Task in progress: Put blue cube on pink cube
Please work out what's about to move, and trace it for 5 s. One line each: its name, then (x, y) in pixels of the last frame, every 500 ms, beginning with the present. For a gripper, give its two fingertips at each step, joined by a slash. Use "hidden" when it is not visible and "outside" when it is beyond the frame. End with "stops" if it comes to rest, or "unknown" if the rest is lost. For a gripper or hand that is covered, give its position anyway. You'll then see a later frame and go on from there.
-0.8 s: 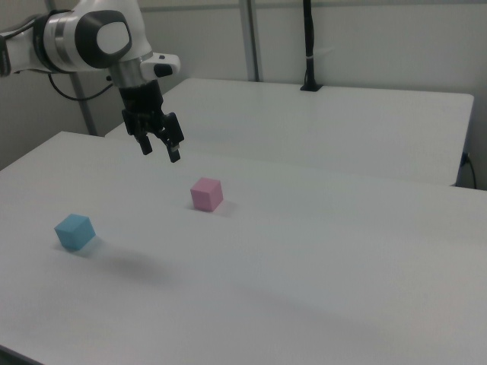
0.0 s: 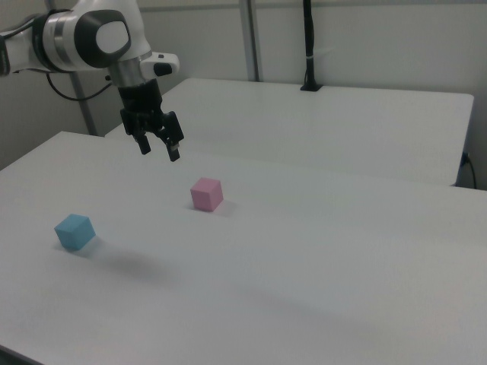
blue cube: (75, 232) (75, 232) (75, 232) (75, 232) (70, 214) (66, 194) (86, 178) (139, 167) (183, 159) (195, 164) (198, 170)
robot gripper: (146, 153)/(175, 160) (101, 168)/(130, 174) (62, 186)/(89, 189) (56, 213)/(82, 217) (54, 199)/(78, 206) (53, 182)/(75, 194) (74, 168)/(96, 182) (127, 157)/(149, 171) (170, 150)/(193, 163) (183, 157)/(204, 168) (183, 165)/(207, 173)

